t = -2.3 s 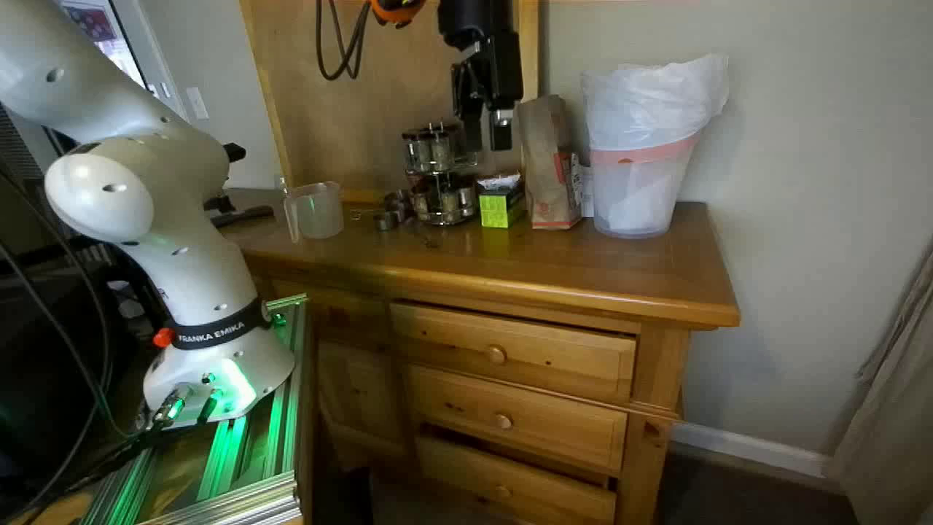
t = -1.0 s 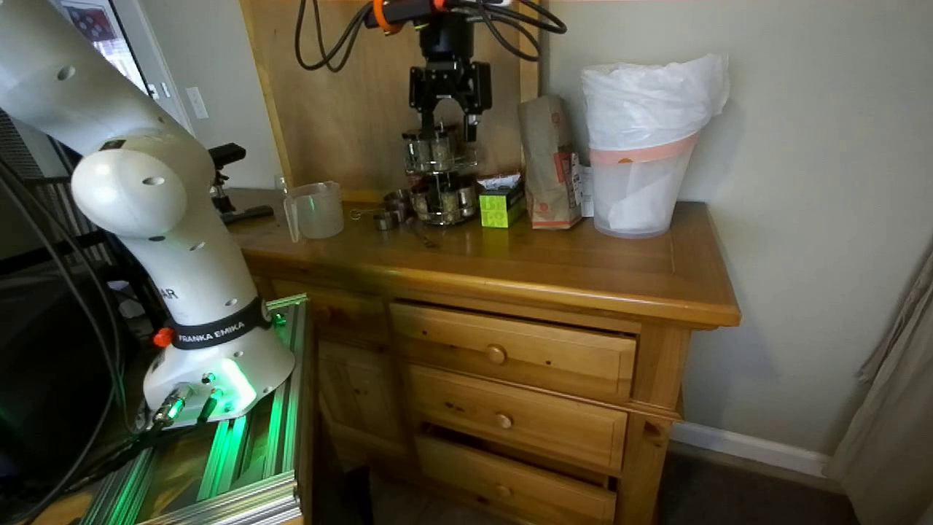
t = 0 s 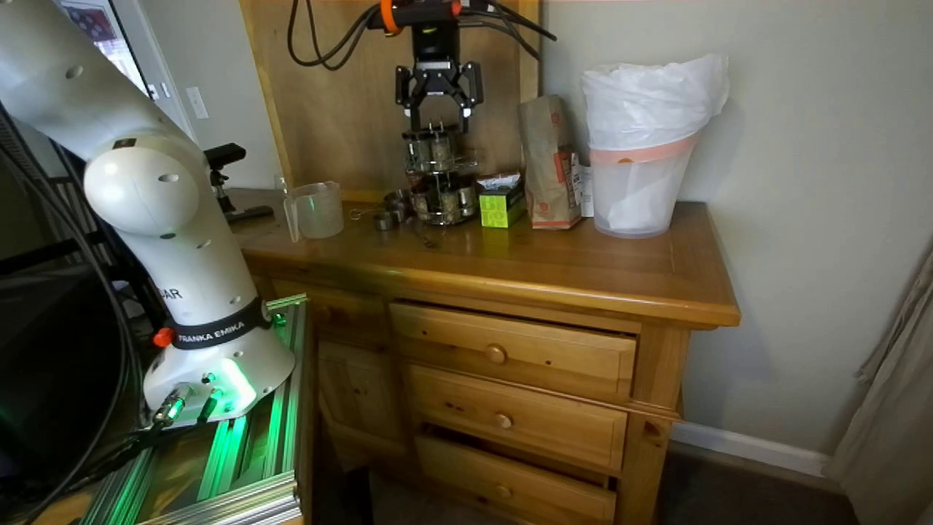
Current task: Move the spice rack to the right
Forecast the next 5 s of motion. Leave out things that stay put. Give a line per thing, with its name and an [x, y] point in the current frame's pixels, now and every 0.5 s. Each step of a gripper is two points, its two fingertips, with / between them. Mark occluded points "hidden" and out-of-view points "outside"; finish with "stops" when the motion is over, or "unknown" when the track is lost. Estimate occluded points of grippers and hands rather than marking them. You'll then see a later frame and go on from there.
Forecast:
black robot gripper: [415, 131]/[465, 133] [416, 123]/[462, 121] [416, 116]/[458, 110] [413, 112]/[451, 106] [411, 113]/[450, 108] [403, 122]/[443, 119] [415, 125]/[451, 123] [426, 129]/[459, 126] [433, 131]/[453, 129] [435, 131]/[445, 129] [432, 128]/[442, 127]

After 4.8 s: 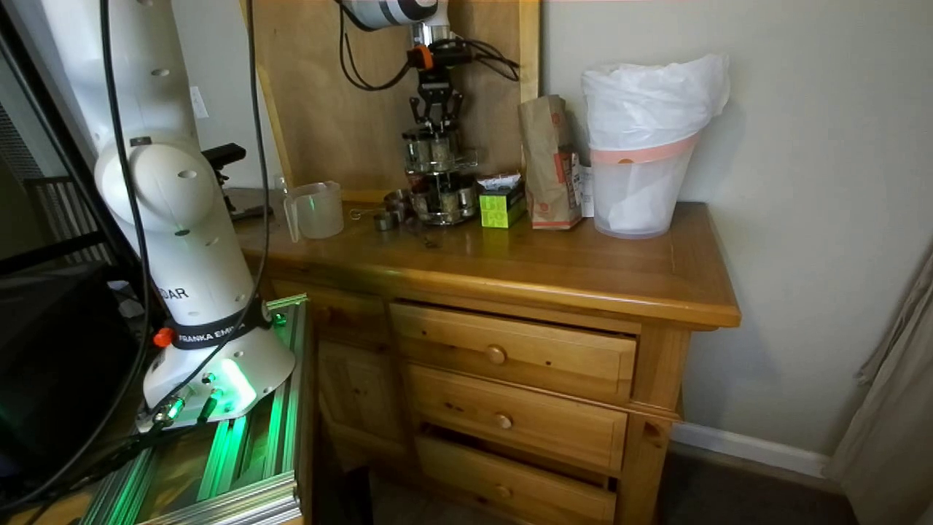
chrome spice rack with jars: [442, 176] [440, 176] [439, 173] [433, 163] [428, 155] [432, 159] [440, 159] [447, 135] [443, 131] [452, 140] [460, 149]
black robot gripper: [433, 130]/[443, 128] [430, 126]/[440, 124] [428, 123]/[438, 122] [421, 114]/[431, 112] [415, 104]/[425, 104] [418, 107]/[429, 107] [426, 105]/[436, 105] [431, 78]/[443, 78] [427, 71]/[440, 73] [435, 76]/[449, 78] [443, 81]/[458, 84]

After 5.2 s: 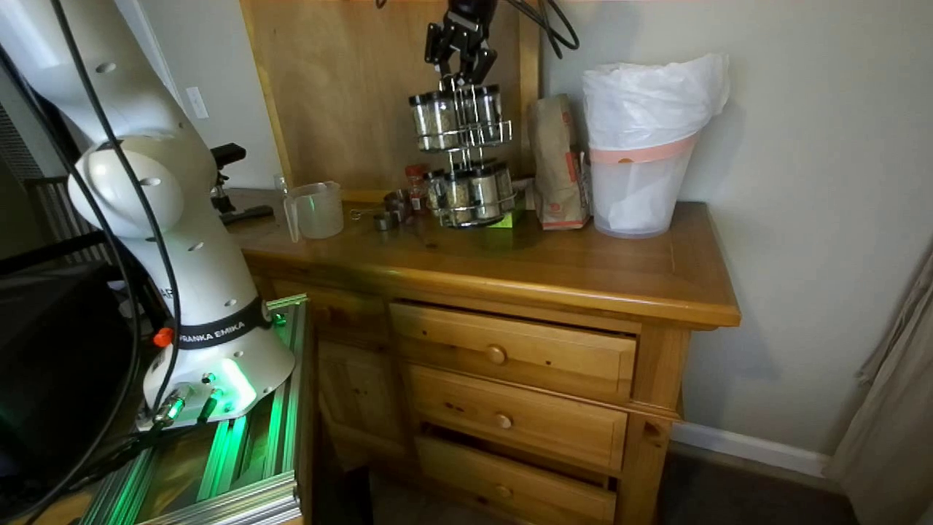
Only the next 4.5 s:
chrome spice rack with jars: [464, 153] [489, 183] [510, 192] [524, 191] [538, 193] [552, 194] [561, 196] stops
black robot gripper: [446, 83]/[462, 86] [471, 109]/[488, 115] [492, 116]/[509, 122] [507, 116]/[525, 122] [522, 119]/[541, 125] [538, 122]/[556, 128] [550, 125]/[567, 130] [555, 127]/[572, 132] [557, 126]/[577, 131] [561, 108]/[587, 114]

